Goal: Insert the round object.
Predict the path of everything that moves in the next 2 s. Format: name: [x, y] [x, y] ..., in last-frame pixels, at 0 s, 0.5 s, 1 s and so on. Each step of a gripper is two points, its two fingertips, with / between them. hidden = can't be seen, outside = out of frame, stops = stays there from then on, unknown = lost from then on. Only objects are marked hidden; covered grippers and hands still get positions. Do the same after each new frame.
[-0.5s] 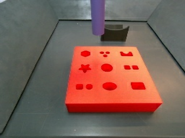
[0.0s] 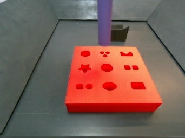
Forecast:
purple cylinder peg: [105, 17] [115, 29] [114, 44] [111, 44] [108, 53]
robot gripper: outside [108, 16]/[125, 16] [106, 34]/[125, 34] [103, 35]/[120, 35] [101, 43]/[117, 44]

